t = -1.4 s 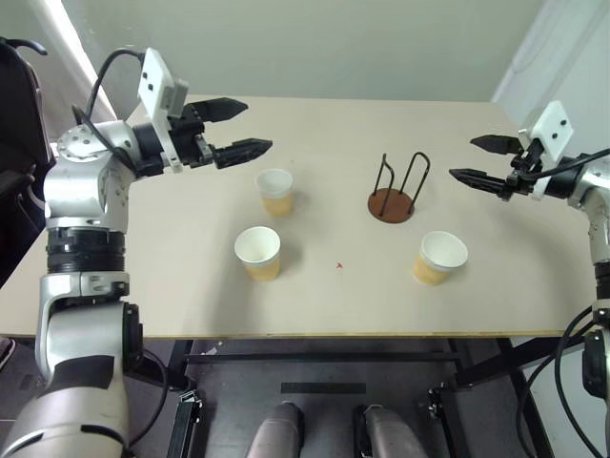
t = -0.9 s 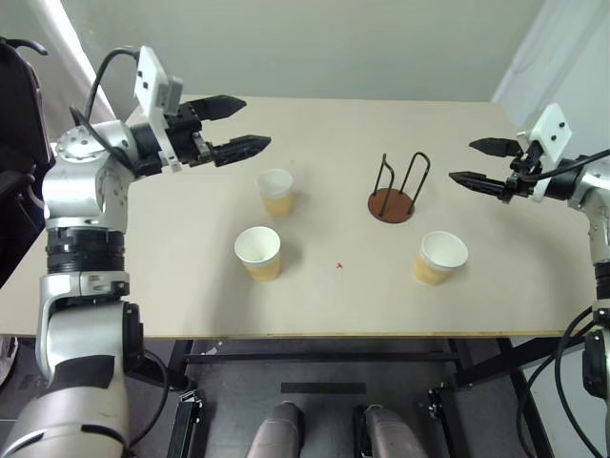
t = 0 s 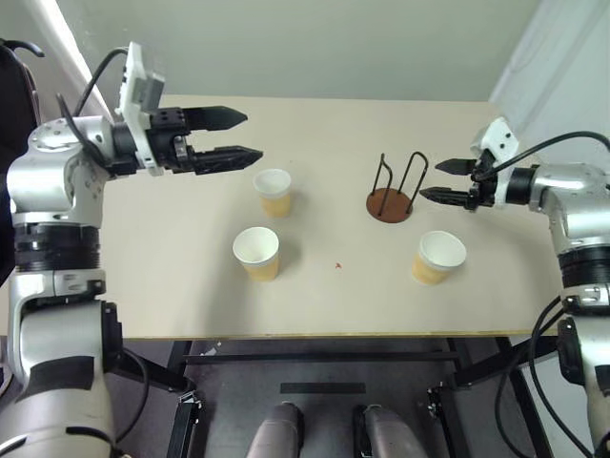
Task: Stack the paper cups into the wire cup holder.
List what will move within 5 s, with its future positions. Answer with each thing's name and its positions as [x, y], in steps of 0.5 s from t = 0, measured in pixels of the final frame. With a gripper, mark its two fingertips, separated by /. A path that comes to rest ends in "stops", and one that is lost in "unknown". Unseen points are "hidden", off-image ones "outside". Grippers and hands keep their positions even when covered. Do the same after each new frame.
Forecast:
wire cup holder with wooden base: [396, 191] [392, 190] [389, 189] [377, 185] [367, 199] [357, 215] [347, 236] [346, 240] stops
left gripper: [248, 117]/[263, 154] [249, 117]/[264, 154] [249, 117]/[265, 154] [252, 122]/[267, 159] [261, 145]/[270, 183] [276, 175]/[279, 214] [289, 186]/[292, 225] [290, 186]/[294, 225] [284, 183]/[289, 221] [273, 178]/[278, 216] [271, 171]/[276, 210]
right gripper: [435, 167]/[419, 192] [425, 170]/[414, 187] [415, 174]/[408, 183] [404, 175]/[400, 179] [393, 185]/[390, 190] [383, 197]/[380, 203] [372, 214]/[368, 223] [374, 208]/[365, 234] [392, 174]/[377, 206] [419, 178]/[409, 219] [432, 220]/[431, 266]

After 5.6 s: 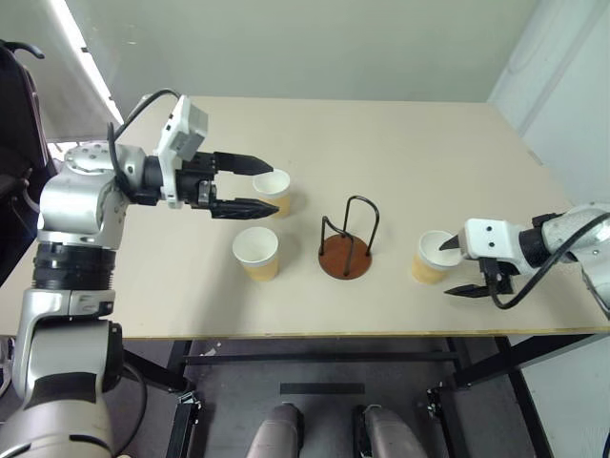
yellow and white paper cup: [438, 258] [436, 256] [417, 221] [394, 176] [370, 184] [354, 213] [346, 232] stops
left gripper: [274, 169]/[279, 209] [267, 181]/[266, 225] [263, 182]/[260, 228] [259, 181]/[255, 227] [258, 180]/[254, 227] [260, 182]/[256, 228] [256, 178]/[254, 223] [231, 226]/[221, 271] [238, 234]/[224, 278] [256, 244]/[238, 286] [261, 255]/[252, 275]
right gripper: [439, 249]/[444, 292] [436, 261]/[434, 270] [420, 227]/[416, 237] [401, 182]/[395, 194] [376, 189]/[371, 202] [359, 207]/[359, 221] [354, 167]/[352, 206] [378, 139]/[372, 187] [396, 147]/[390, 192] [410, 149]/[402, 192] [411, 154]/[402, 197]

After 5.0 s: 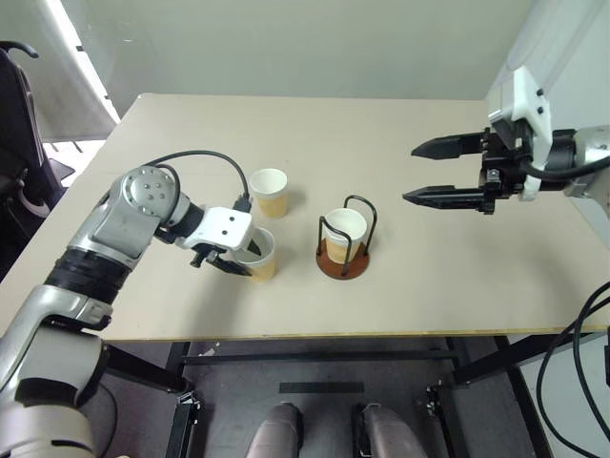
yellow and white paper cup: [256, 254] [261, 223] [277, 192] [307, 183] [336, 175] [346, 191] [342, 198] [343, 201] [348, 224] stops
left gripper: [261, 255]/[252, 275] [260, 227]/[259, 240] [272, 198]/[278, 207] [301, 190]/[307, 198] [330, 181]/[336, 189] [339, 194]/[346, 205] [335, 201]/[342, 213] [340, 196]/[343, 214] [352, 183]/[343, 221] [331, 148]/[326, 195] [269, 160]/[272, 200]
right gripper: [411, 154]/[402, 197] [421, 172]/[417, 214] [425, 186]/[422, 227] [424, 188]/[419, 228] [422, 189]/[416, 229] [422, 188]/[415, 227] [422, 189]/[414, 227] [422, 188]/[414, 226] [422, 184]/[413, 223] [414, 168]/[404, 210] [409, 168]/[401, 213]

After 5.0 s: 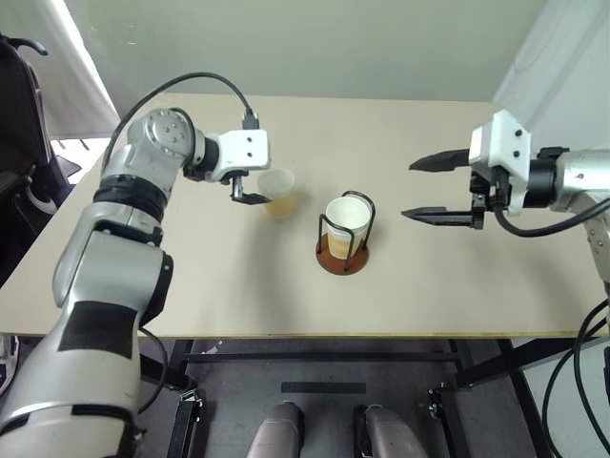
yellow and white paper cup: [274, 193] [274, 193] [274, 193] [284, 180] [336, 125] [319, 167] [334, 172] [344, 178] [344, 187] [345, 196] [348, 207]
left gripper: [269, 160]/[272, 200] [276, 177]/[271, 211] [279, 196]/[274, 220] [284, 190]/[286, 198] [334, 141]/[339, 150] [313, 178]/[318, 188] [326, 183]/[331, 193] [337, 187]/[342, 198] [337, 195]/[341, 206] [337, 203]/[341, 215] [345, 163]/[348, 191]
right gripper: [409, 168]/[401, 213] [408, 174]/[401, 219] [407, 177]/[400, 221] [411, 182]/[404, 225] [408, 183]/[402, 227] [409, 183]/[401, 230] [402, 189]/[392, 234] [399, 192]/[388, 237] [399, 194]/[387, 238] [399, 195]/[386, 239] [405, 192]/[391, 234]

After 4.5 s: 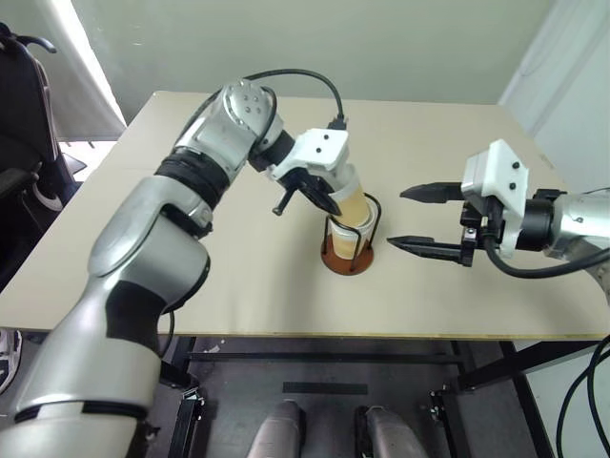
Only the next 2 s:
yellow and white paper cup: [345, 196] [348, 207] [352, 219] stops
left gripper: [337, 203]/[341, 215] [345, 163]/[348, 191] [352, 123]/[355, 167] [297, 116]/[316, 149] [248, 116]/[281, 139]
right gripper: [399, 195]/[386, 239] [405, 192]/[391, 234] [410, 189]/[396, 229] [427, 172]/[409, 202] [447, 153]/[422, 174]

